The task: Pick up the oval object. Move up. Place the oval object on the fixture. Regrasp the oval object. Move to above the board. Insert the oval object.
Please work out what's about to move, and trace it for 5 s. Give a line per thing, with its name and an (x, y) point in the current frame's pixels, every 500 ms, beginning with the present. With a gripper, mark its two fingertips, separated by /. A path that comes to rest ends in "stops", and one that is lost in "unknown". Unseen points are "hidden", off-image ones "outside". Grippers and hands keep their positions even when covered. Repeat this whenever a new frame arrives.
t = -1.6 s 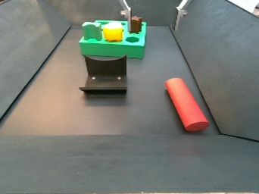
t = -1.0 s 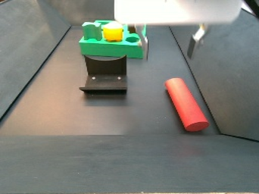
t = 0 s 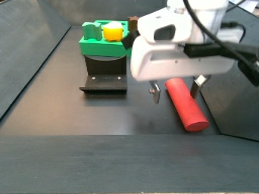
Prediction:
red oval peg: (186, 104) (185, 106) (184, 105) (183, 101) (185, 93) (186, 86) (190, 73) (196, 56) (198, 38) (170, 28) (151, 24)
gripper: (158, 101)/(190, 97) (165, 113)/(196, 108) (175, 111)/(188, 109) (173, 107)/(187, 105) (171, 107)/(185, 105) (175, 92)/(190, 90) (177, 80)/(193, 79) (182, 63)/(199, 62) (183, 43)/(202, 42) (158, 34)/(175, 35) (142, 30)/(158, 31)

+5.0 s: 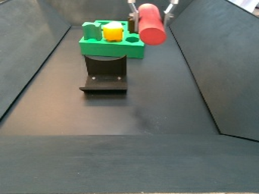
red oval peg: (151, 24) (138, 21) (124, 18) (113, 17) (105, 20) (105, 36) (105, 57) (104, 60) stops
gripper: (142, 30)/(158, 31) (128, 27)/(144, 27) (115, 20)/(131, 22) (104, 18)/(120, 19) (96, 18)/(111, 18) (98, 40)/(112, 40) (98, 63)/(111, 63) (90, 66)/(118, 66) (86, 48)/(117, 48) (87, 32)/(120, 32) (107, 33)/(140, 33)

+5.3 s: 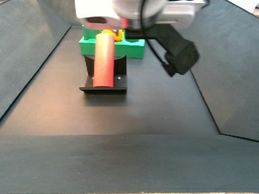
gripper: (118, 33)/(151, 33) (132, 38)/(160, 42) (135, 37)/(158, 43) (137, 39)/(155, 45) (139, 41)/(150, 45) (142, 42)/(146, 44) (136, 42)/(138, 43) (126, 43)/(125, 44) (118, 43)/(115, 44) (112, 43)/(108, 44) (107, 43)/(103, 44)

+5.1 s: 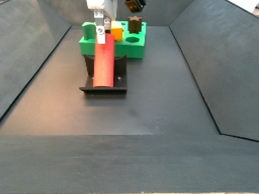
red oval peg: (104, 60) (104, 60) (104, 60) (104, 60) (104, 60) (104, 60) (104, 60) (103, 58) (100, 47) (96, 30) (99, 17)
gripper: (107, 43)/(102, 43) (107, 43)/(102, 43) (107, 43)/(103, 43) (107, 43)/(103, 43) (107, 43)/(102, 43) (107, 43)/(102, 43) (107, 43)/(102, 43) (107, 43)/(102, 43) (102, 35)/(99, 34) (98, 14)/(94, 10) outside

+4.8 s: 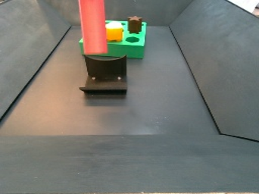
red oval peg: (93, 21) (107, 10) (131, 2) hidden hidden hidden hidden (140, 0) (140, 2) (137, 3) (134, 3)

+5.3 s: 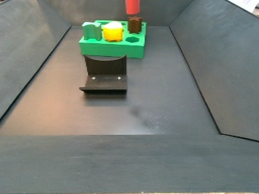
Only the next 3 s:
red oval peg: (132, 4) (129, 5) (123, 7) (117, 9) (117, 10) (118, 12) (119, 15)
gripper: outside outside outside outside outside outside (118, 5)/(115, 9)

